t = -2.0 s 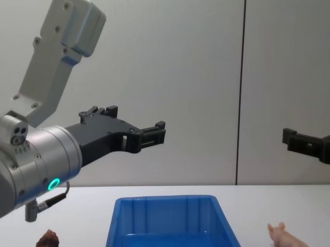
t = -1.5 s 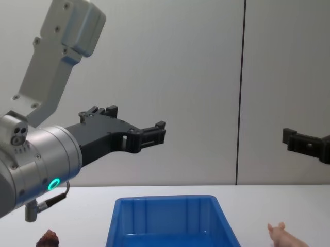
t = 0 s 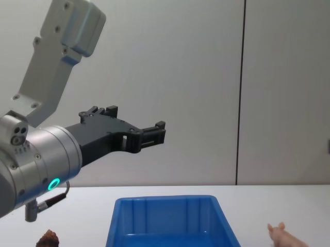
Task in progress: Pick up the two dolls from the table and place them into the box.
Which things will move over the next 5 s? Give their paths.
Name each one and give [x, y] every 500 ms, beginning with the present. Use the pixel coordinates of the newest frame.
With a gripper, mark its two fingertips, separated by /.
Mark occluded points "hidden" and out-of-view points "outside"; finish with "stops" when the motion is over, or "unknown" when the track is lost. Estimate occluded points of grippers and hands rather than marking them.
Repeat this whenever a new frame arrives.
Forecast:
blue toy: hidden hidden hidden hidden hidden hidden hidden hidden hidden [327, 160] [308, 153]
robot's right gripper: outside outside outside outside outside outside outside outside outside [329, 171]/outside [296, 157]/[309, 155]

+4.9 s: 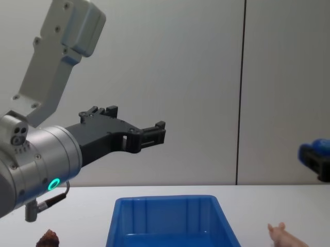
blue toy: [317, 151] [274, 158] [213, 185] hidden hidden hidden hidden hidden hidden hidden hidden
robot's right gripper: [304, 157]/[317, 155] [262, 165]/[274, 162] [201, 195]/[214, 189] outside/[152, 226] outside/[129, 242] outside/[125, 241] [138, 212]/[182, 184] [216, 177]/[256, 157] [281, 176]/[324, 157] [297, 197]/outside [275, 214]/[317, 196]

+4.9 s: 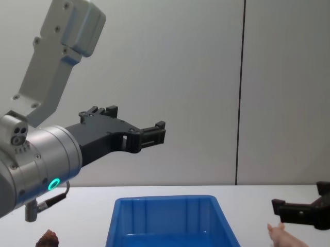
pink toy pig: [286, 240] [286, 240] [286, 240] [286, 240] [285, 240] [279, 240] [272, 240] [265, 220] [252, 186] [229, 195] [206, 203]
robot's right gripper: [276, 212]/[318, 194] [277, 224]/[319, 208] [262, 241]/[303, 225] outside/[306, 234] outside/[299, 244] outside outside [256, 238]/[275, 230] [240, 181]/[257, 173] [208, 143]/[225, 135] [183, 170]/[198, 161]

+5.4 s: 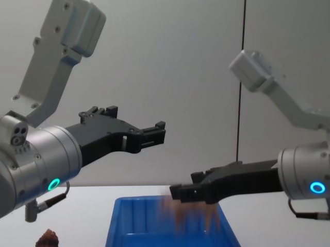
pink toy pig: [188, 210] [186, 226] [185, 239] stops
robot's left gripper: [116, 112]/[160, 128] [116, 112]/[160, 128] [116, 112]/[160, 128] [115, 113]/[159, 128] [95, 132]/[139, 145] [49, 176]/[100, 186] [6, 236]/[63, 243] outside outside outside outside
robot's right gripper: [176, 198]/[194, 186] [169, 212]/[199, 193] [192, 185]/[222, 169] [241, 163]/[273, 149] [298, 148]/outside outside outside outside stops

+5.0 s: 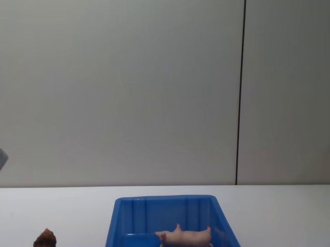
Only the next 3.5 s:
brown toy lion: [45, 241] [44, 231] [50, 191] [87, 135] [131, 140] [159, 222] hidden hidden
robot's left gripper: outside outside [39, 194]/[56, 196] [79, 136]/[94, 137] [128, 137]/[141, 137] [148, 172]/[166, 172] [145, 180]/[179, 180] [129, 151]/[165, 152]

